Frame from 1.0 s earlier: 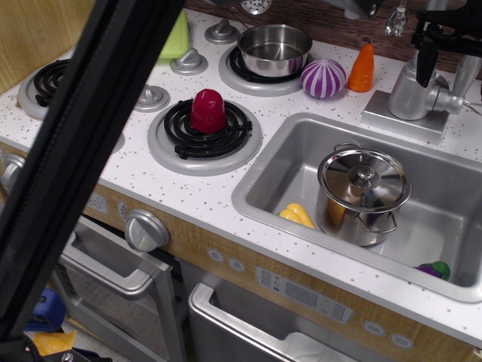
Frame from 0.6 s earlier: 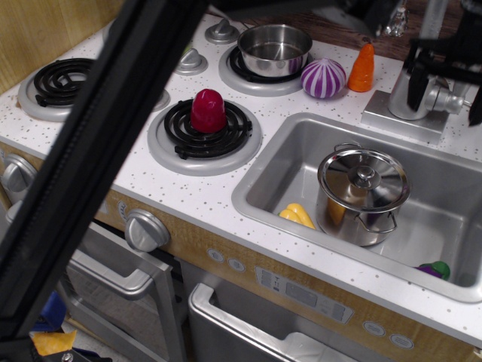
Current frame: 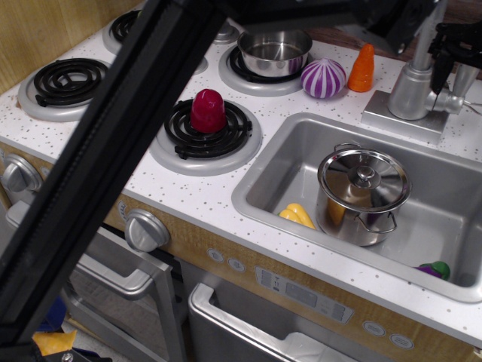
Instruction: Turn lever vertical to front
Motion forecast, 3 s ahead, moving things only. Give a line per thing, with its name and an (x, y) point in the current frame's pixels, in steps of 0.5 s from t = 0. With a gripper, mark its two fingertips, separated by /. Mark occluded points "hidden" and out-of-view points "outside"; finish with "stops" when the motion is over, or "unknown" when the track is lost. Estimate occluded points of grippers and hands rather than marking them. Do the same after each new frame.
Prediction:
silver faucet lever: (462, 81) (462, 81) (462, 81) (461, 84) (459, 89) (455, 101) (453, 108)
black robot gripper: (436, 94)/(480, 109) (445, 82)/(480, 97) (447, 73)/(480, 88) (446, 77)/(479, 90) (445, 89)/(475, 98) (439, 109)/(467, 116) (436, 121)/(464, 127)

